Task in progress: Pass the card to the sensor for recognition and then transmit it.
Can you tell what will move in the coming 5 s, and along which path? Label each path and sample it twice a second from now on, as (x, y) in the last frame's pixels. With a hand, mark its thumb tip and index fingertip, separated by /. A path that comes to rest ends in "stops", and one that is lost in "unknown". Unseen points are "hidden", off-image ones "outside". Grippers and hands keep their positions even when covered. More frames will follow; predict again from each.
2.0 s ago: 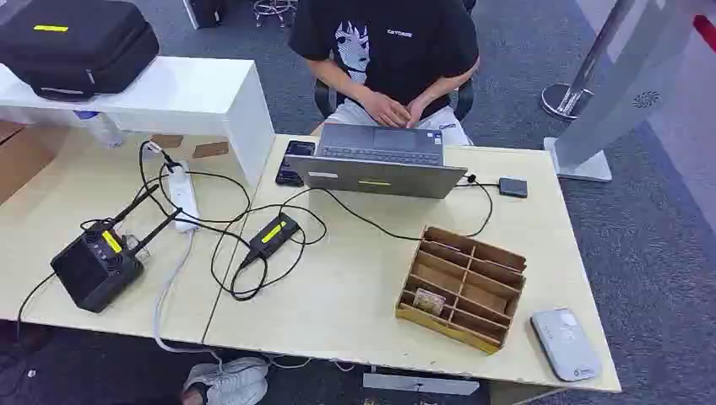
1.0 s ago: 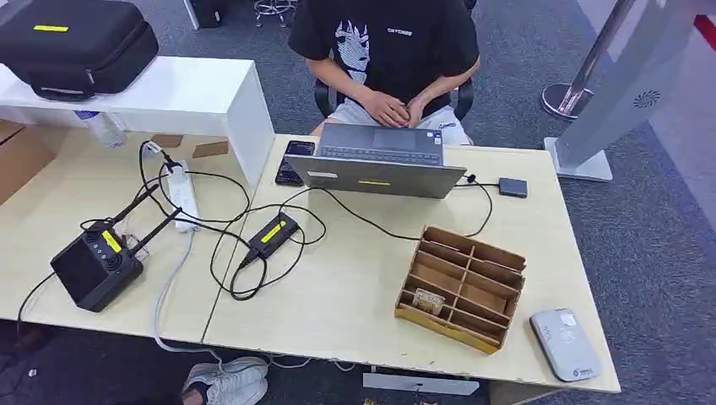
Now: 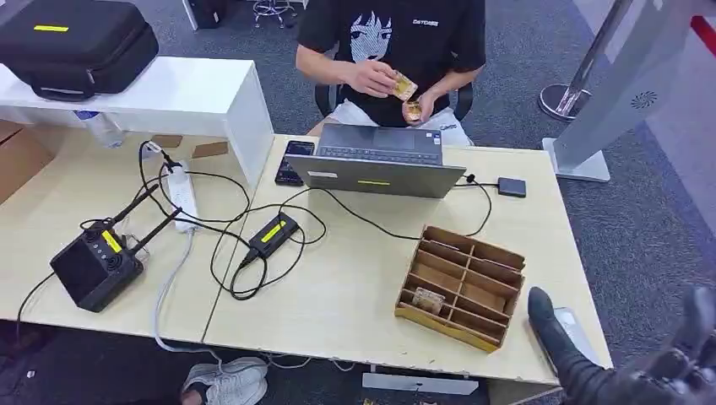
yellow printed card: (402, 86) (414, 97) (432, 139) (460, 158) (483, 170) (522, 222) (557, 275) (585, 329) (586, 342) (584, 336) (601, 302)
grey robot hand: (537, 291)/(699, 290) (454, 253)/(516, 209) (439, 206)/(456, 140) (463, 174)/(469, 127) (487, 175)/(488, 163) (523, 226)/(526, 215) (555, 279)/(561, 268) (581, 335)/(593, 324) (583, 347)/(597, 339) (580, 341)/(593, 333) (596, 308)/(604, 298)
human hand on the left: (394, 77)/(397, 85) (401, 83)/(408, 84) (418, 120)/(426, 120) (445, 145)/(455, 143) (442, 138)/(451, 138) (417, 117)/(419, 124) (400, 104)/(399, 115) (397, 103)/(399, 115) (397, 104)/(399, 117) (399, 103)/(401, 116) (404, 96)/(406, 113)
human hand on the right: (420, 106)/(408, 120) (426, 105)/(414, 123) (431, 107)/(420, 123) (435, 106)/(424, 121) (430, 106)/(420, 121) (417, 109)/(408, 122) (408, 111)/(401, 122) (404, 111)/(401, 122) (403, 113)/(400, 123) (403, 112)/(400, 124) (407, 107)/(403, 122)

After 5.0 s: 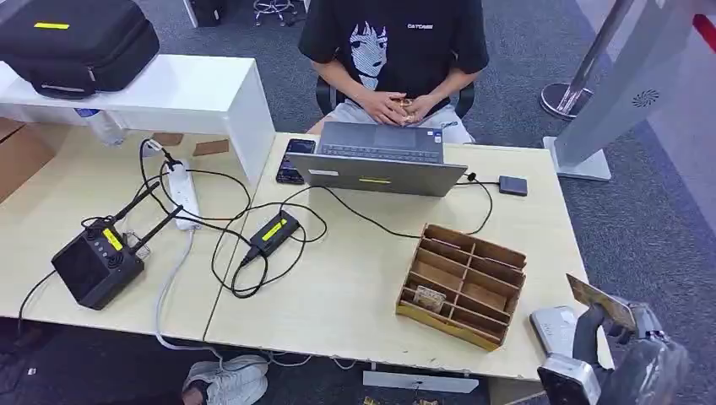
yellow printed card: (601, 302) (548, 232) (456, 110) hidden hidden hidden (399, 105) (399, 104) (401, 106) (402, 105) (407, 105)
grey robot hand: (596, 308)/(604, 298) (546, 238)/(557, 227) (456, 119)/(461, 102) (453, 181)/(473, 146) (449, 244)/(486, 190) (455, 293)/(502, 225) (498, 289)/(537, 229) (524, 294)/(560, 237) (518, 288)/(554, 231) (492, 283)/(529, 224) (475, 287)/(500, 231)
human hand on the left: (404, 96)/(406, 113) (404, 93)/(408, 102) (436, 106)/(442, 124) (424, 103)/(427, 121) (411, 101)/(412, 119) (401, 98)/(400, 116) (402, 97)/(400, 113) (402, 94)/(399, 110) (402, 96)/(399, 111) (403, 95)/(401, 111) (406, 97)/(407, 114)
human hand on the right: (407, 107)/(403, 122) (417, 110)/(408, 123) (430, 104)/(422, 120) (420, 106)/(414, 120) (410, 108)/(406, 120) (402, 109)/(399, 120) (404, 106)/(398, 119) (407, 103)/(399, 119) (405, 104)/(399, 119) (408, 103)/(401, 119) (413, 105)/(405, 120)

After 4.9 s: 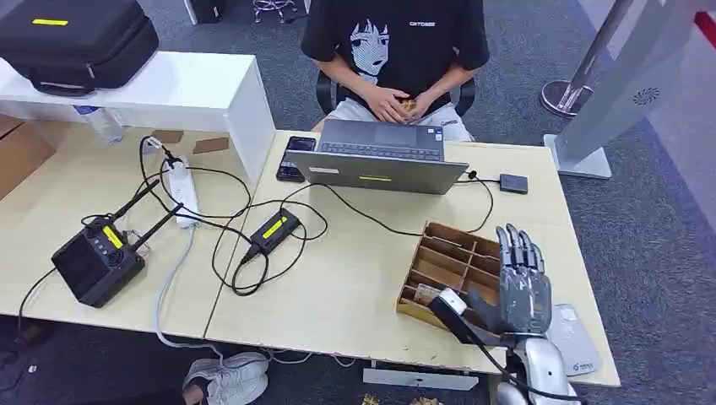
yellow printed card: (407, 105) (405, 106) (403, 107) (403, 108) (404, 108) (404, 109) (409, 112) (414, 115) stops
yellow printed card: (444, 245) (446, 240) (449, 235) (449, 235) (449, 235) (450, 235) (450, 235) (450, 235) (450, 234) (454, 236) (457, 226)
grey robot hand: (472, 290)/(500, 228) (485, 277)/(500, 242) (498, 265)/(499, 255) (493, 266)/(510, 241) (487, 267)/(521, 227) (482, 267)/(533, 213) (460, 263)/(495, 205) (437, 259)/(458, 198) (438, 259)/(456, 198) (447, 245)/(454, 214) (452, 226)/(452, 215)
human hand on the left: (406, 96)/(407, 114) (404, 98)/(405, 115) (403, 100)/(403, 116) (403, 100)/(403, 117) (404, 100)/(403, 117) (404, 101)/(403, 117) (409, 96)/(410, 107) (414, 91)/(418, 96) (408, 94)/(413, 98) stops
human hand on the right: (413, 105)/(405, 120) (411, 106)/(404, 120) (409, 106)/(404, 120) (410, 107)/(404, 120) (410, 107)/(404, 120) (411, 107)/(404, 121) (417, 110)/(407, 122) (423, 112)/(410, 123) stops

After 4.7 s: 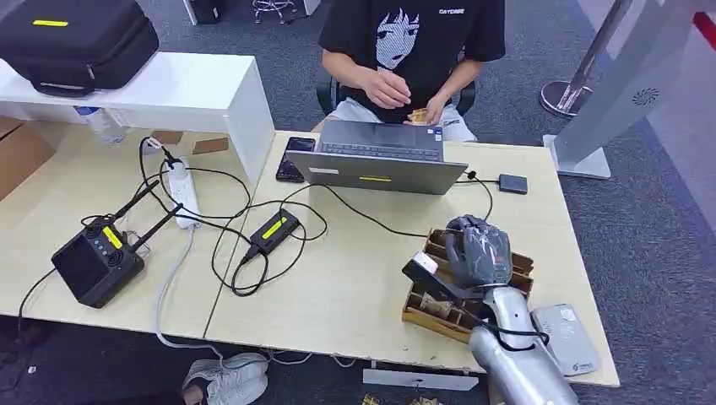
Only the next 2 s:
yellow printed card: (456, 237) (457, 219) (458, 201) (435, 174) (413, 147)
grey robot hand: (451, 235)/(451, 224) (453, 220)/(453, 210) (454, 206)/(454, 196) (437, 187)/(429, 165) (419, 169)/(404, 134)
human hand on the left: (405, 96)/(411, 101) (403, 91)/(409, 95) (402, 85)/(407, 90) (398, 104)/(406, 105) (394, 122)/(404, 121)

